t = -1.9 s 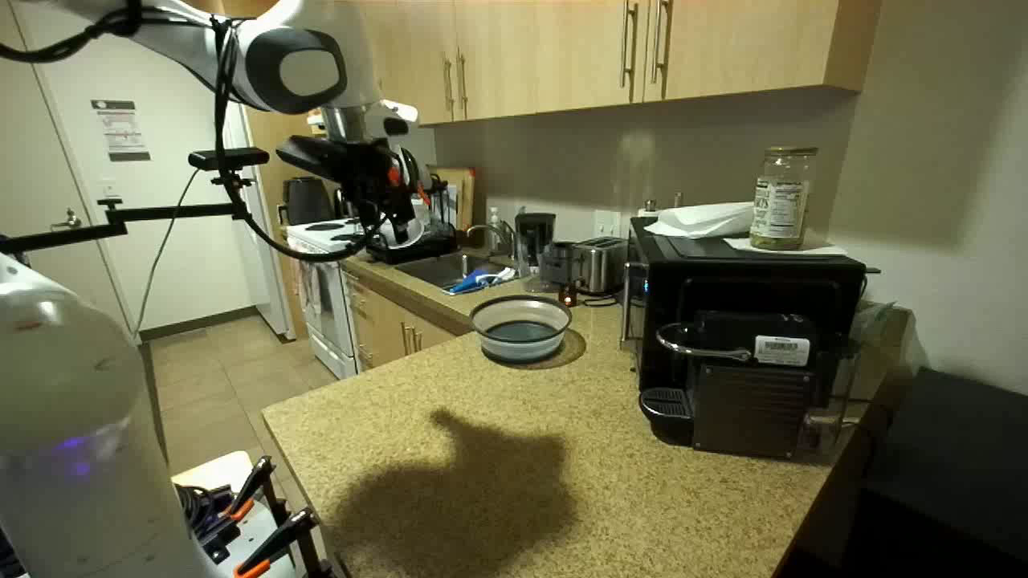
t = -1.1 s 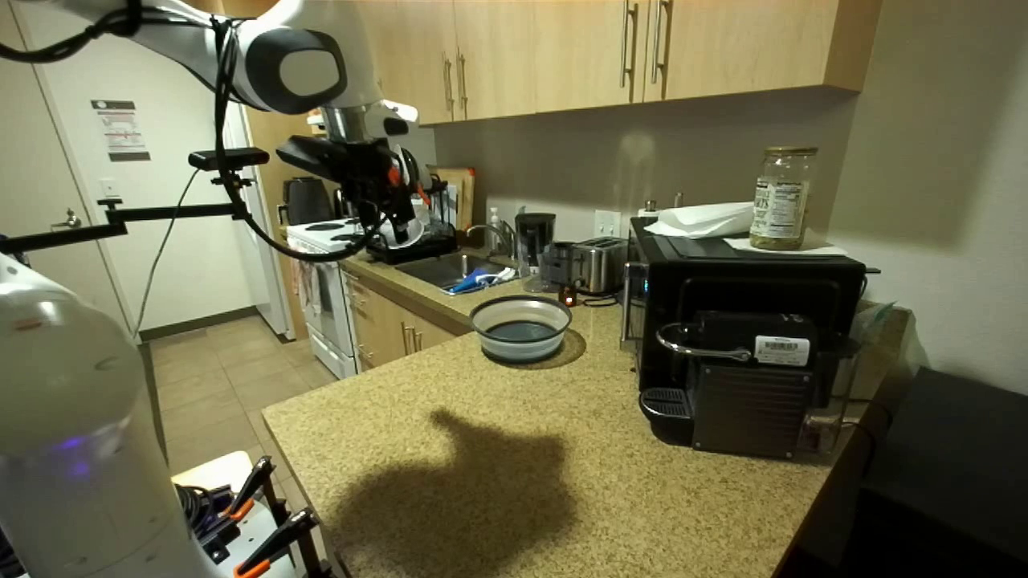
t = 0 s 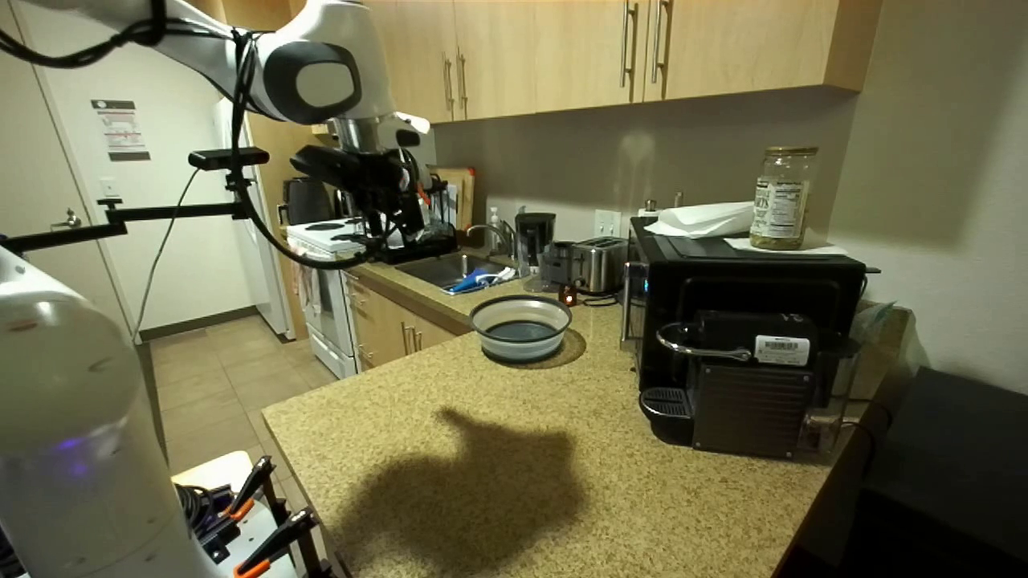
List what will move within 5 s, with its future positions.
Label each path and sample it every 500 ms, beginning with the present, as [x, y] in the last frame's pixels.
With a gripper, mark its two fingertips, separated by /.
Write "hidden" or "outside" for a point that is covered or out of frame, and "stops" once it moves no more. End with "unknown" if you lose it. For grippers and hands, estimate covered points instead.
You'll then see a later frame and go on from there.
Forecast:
gripper: [410, 251]/[379, 237] [459, 273]/[431, 257] [485, 277]/[460, 261] [497, 298]/[476, 283] [497, 307]/[481, 293] [482, 302]/[471, 290] [482, 320]/[476, 310] [491, 324]/[486, 311] [502, 315]/[497, 300] [504, 338]/[498, 321] [506, 343]/[501, 327]

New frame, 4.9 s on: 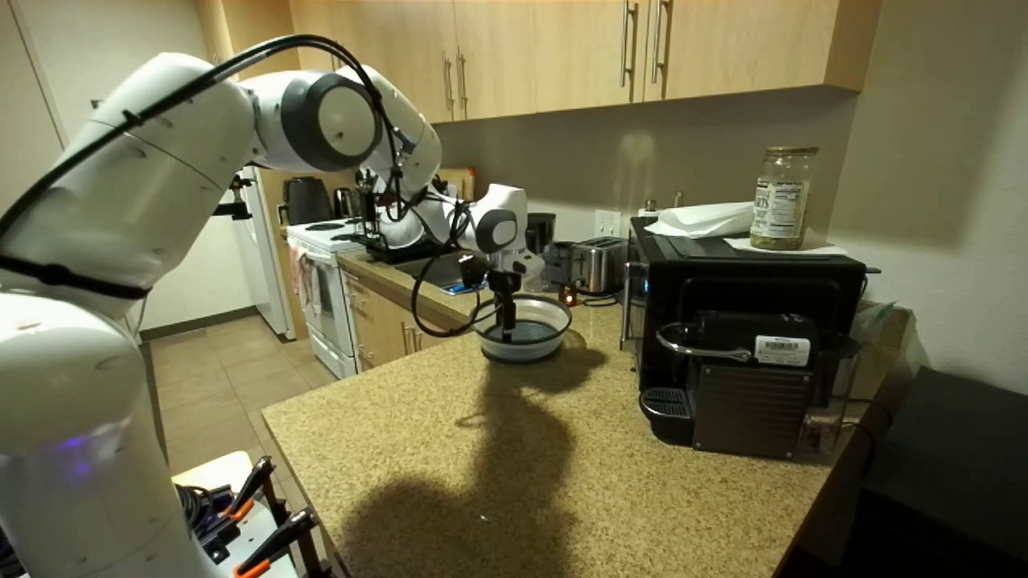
grey and white collapsible bowl: [520, 328] [520, 328] [520, 328] [519, 328] [514, 328] [487, 331] [483, 316] [482, 300] [480, 285] stops
gripper: [506, 341]/[501, 325] [503, 348]/[498, 333] [501, 351]/[496, 336] [495, 361]/[491, 346] [494, 357]/[491, 347] [491, 352]/[490, 351] [488, 351]/[487, 350] [499, 312]/[499, 311] [495, 287]/[494, 285] [492, 280]/[490, 279] [495, 278]/[494, 278]

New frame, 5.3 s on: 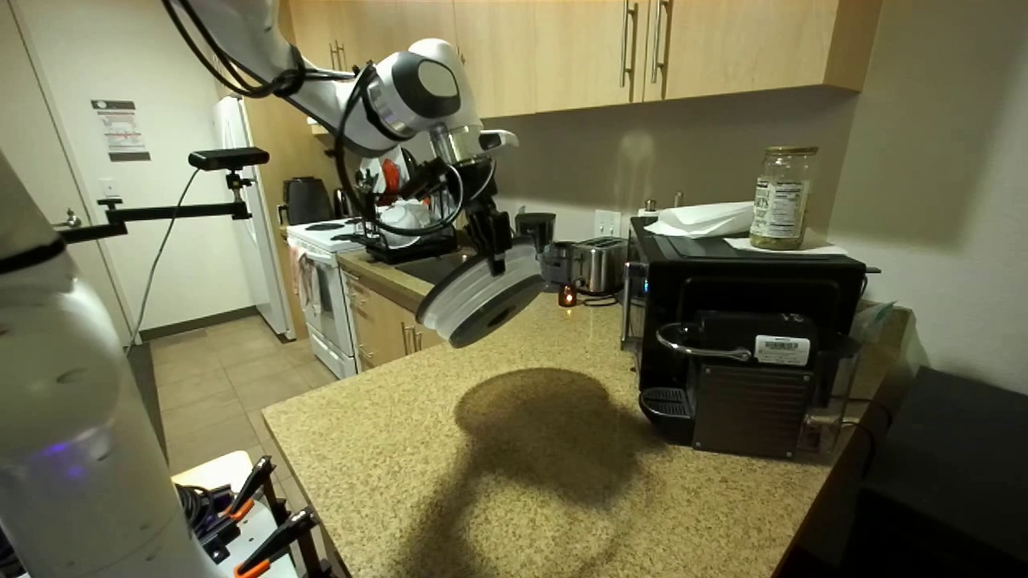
grey and white collapsible bowl: [480, 295] [488, 300] [508, 302] [525, 299] [520, 307] [511, 322] [510, 334] [521, 337] [531, 339] [534, 343] [527, 359]
gripper: [502, 275]/[500, 276] [511, 267]/[509, 269] [535, 255]/[532, 258] [552, 240]/[550, 244] [542, 242]/[540, 245] [529, 270]/[528, 273] [526, 283]/[525, 286] [534, 281]/[534, 284] [538, 284]/[538, 287] [533, 281]/[533, 284] [524, 297]/[524, 300]

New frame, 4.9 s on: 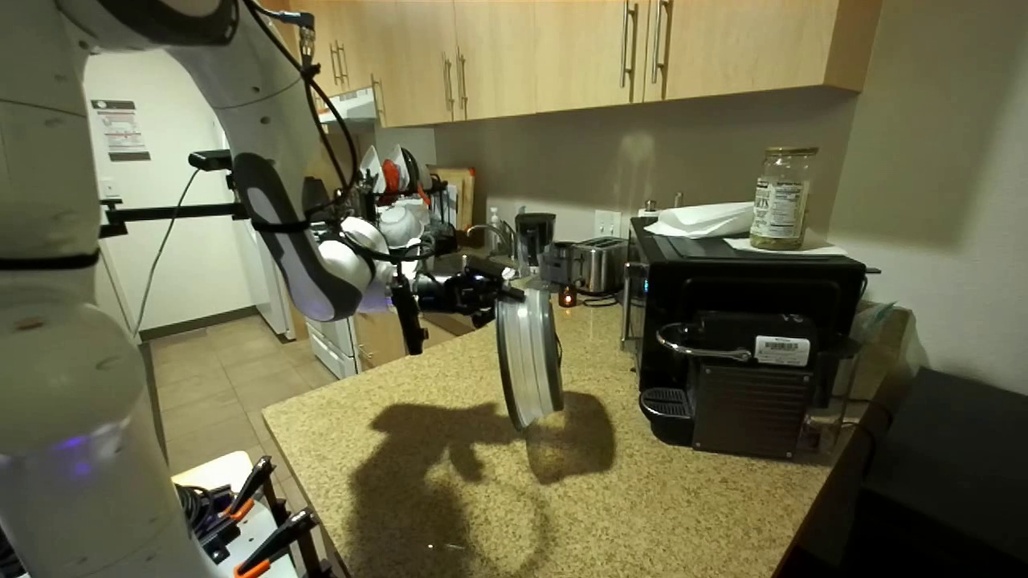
grey and white collapsible bowl: [528, 356] [524, 366] [522, 368] [518, 368] [515, 368] [515, 367] [517, 366] [520, 366] [522, 365] [506, 370] [492, 370]
gripper: [526, 294]/[526, 297] [521, 304]/[522, 307] [516, 305]/[517, 308] [508, 307]/[508, 310] [501, 310]/[502, 313] [497, 311]/[497, 314] [494, 314]/[495, 317] [494, 314]/[495, 317] [494, 311]/[496, 319] [478, 317]/[481, 343] [462, 307]/[452, 339]

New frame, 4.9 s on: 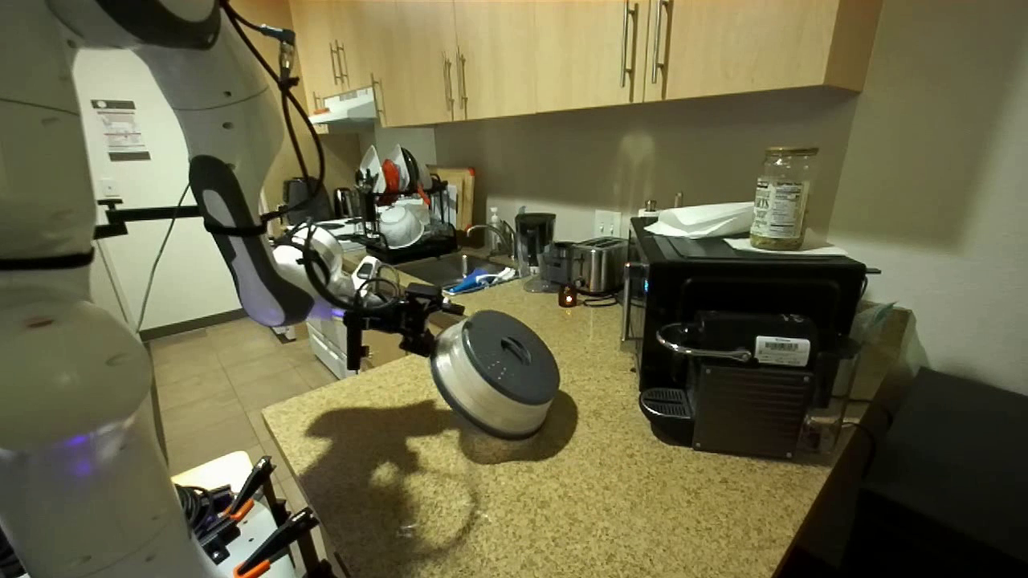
gripper: [464, 312]/[457, 345] [469, 286]/[455, 317] [486, 225]/[488, 265] [482, 200]/[493, 242] [494, 241]/[488, 276] [502, 271]/[482, 294] [483, 311]/[456, 322] [475, 322]/[445, 325] [476, 342]/[445, 343] [478, 370]/[447, 369] [489, 369]/[457, 371]

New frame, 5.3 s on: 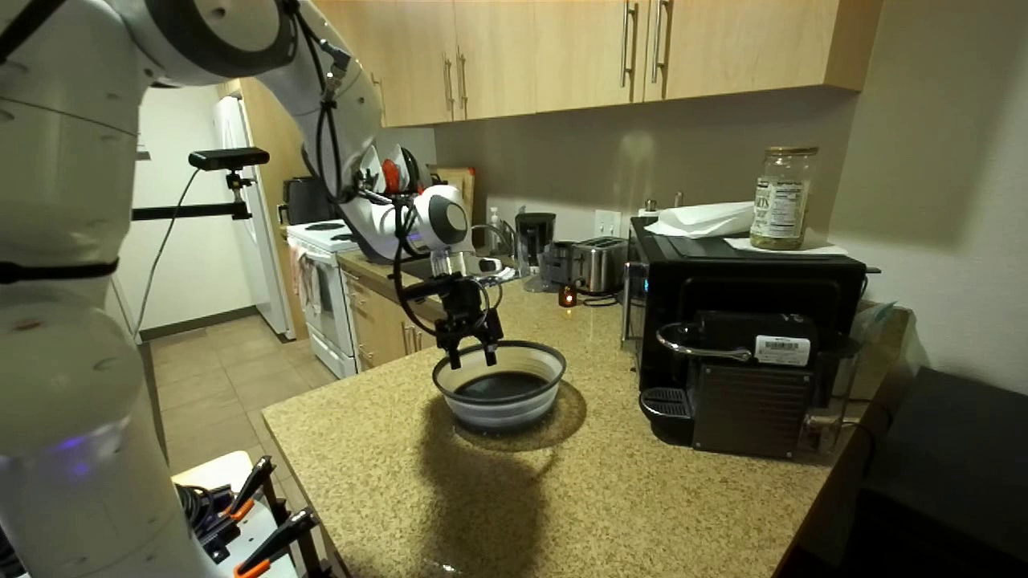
gripper: [491, 365]/[459, 369] [501, 346]/[470, 353] [515, 330]/[485, 338] [541, 336]/[514, 343] [536, 345]/[512, 347] [530, 356]/[509, 353] [548, 358]/[531, 347] [560, 361]/[544, 348] [563, 389]/[546, 374] [568, 404]/[549, 386] [568, 404]/[548, 386]

